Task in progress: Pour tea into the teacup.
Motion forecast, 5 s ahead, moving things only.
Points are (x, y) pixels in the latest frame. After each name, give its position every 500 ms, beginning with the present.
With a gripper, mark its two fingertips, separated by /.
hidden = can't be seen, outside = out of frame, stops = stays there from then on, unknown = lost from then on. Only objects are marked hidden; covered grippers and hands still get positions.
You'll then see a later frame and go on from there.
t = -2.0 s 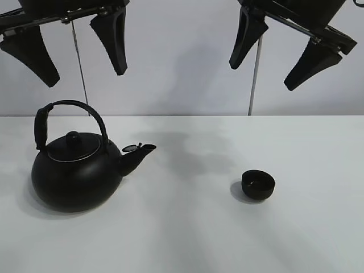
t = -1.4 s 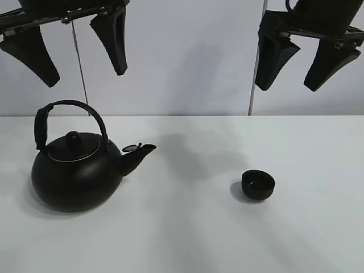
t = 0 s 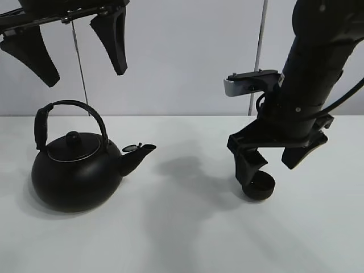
small black teacup: (258, 185) (258, 185) (259, 183) (234, 162) (209, 149) (189, 175) (191, 180) stops
right gripper: (243, 184)/(288, 167) (239, 197)/(282, 183) (245, 198)/(275, 189) (221, 178)/(248, 167) (197, 166)/(222, 153) (180, 194)/(203, 176) (182, 198)/(206, 180) (182, 194)/(211, 172) (181, 190)/(217, 165) (208, 125)/(252, 117) (231, 50)/(284, 66)

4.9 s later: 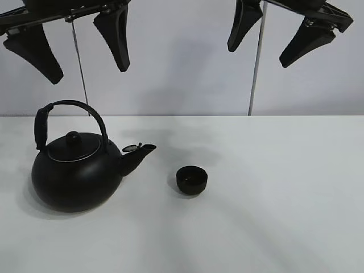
left gripper: (58, 81)/(125, 69) (59, 80)/(126, 68) (62, 77)/(127, 65) (64, 74)/(128, 63) (59, 81)/(103, 73) (55, 88)/(78, 83) (52, 97)/(59, 94) (53, 111)/(61, 110) (55, 124)/(62, 126) (57, 134)/(64, 138) (64, 127)/(63, 139)
right gripper: (231, 50)/(284, 65) (231, 52)/(285, 69) (231, 60)/(285, 77) (231, 68)/(285, 84) (227, 51)/(278, 68) (223, 34)/(271, 53) (219, 22)/(266, 41) stops

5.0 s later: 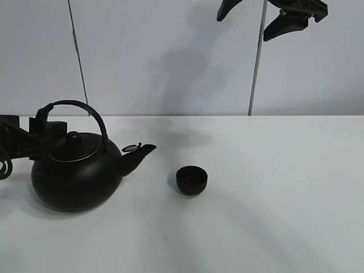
black teapot: (81, 165) (81, 165) (80, 164) (78, 164) (80, 161) (97, 150) (104, 149) (118, 148) (121, 148) stops
left gripper: (64, 126)/(63, 139) (66, 118)/(57, 135) (62, 120)/(58, 138) (57, 123)/(58, 141) (60, 121)/(61, 139) (83, 106)/(78, 128) (95, 105)/(89, 125) (110, 105)/(106, 124) (115, 104)/(111, 124) (120, 103)/(113, 124) (121, 101)/(115, 124)

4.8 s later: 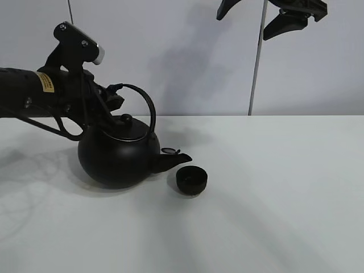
black teapot: (124, 148) (122, 147) (122, 146) (123, 144) (124, 142) (125, 136) (125, 127) (112, 127) (94, 134) (90, 146) (88, 155)
left gripper: (122, 102)/(115, 125) (121, 101)/(114, 124) (122, 100)/(115, 124) (124, 98)/(118, 123) (127, 95)/(121, 122) (127, 91)/(122, 116) (125, 83)/(121, 107) (100, 84)/(104, 105) (72, 92)/(78, 111) (69, 104)/(74, 125) (67, 111)/(71, 133)

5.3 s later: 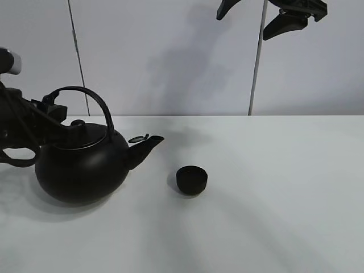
black teapot: (86, 156) (83, 156) (84, 166) stops
left gripper: (66, 113)/(70, 135) (62, 113)/(67, 135) (66, 122)/(70, 144) (74, 115)/(78, 135) (78, 125)/(73, 146) (74, 98)/(72, 114) (69, 62)/(74, 72) (45, 42)/(96, 37) (27, 58)/(90, 41) (32, 72)/(94, 52) (34, 74)/(96, 55)
right gripper: (218, 19)/(265, 39) (218, 19)/(265, 39) (218, 19)/(265, 39) (218, 19)/(265, 39) (218, 19)/(265, 39) (218, 19)/(265, 39) (218, 19)/(265, 39) (218, 18)/(264, 39) (225, 60)/(277, 78) (227, 72)/(281, 89) (227, 73)/(281, 89)

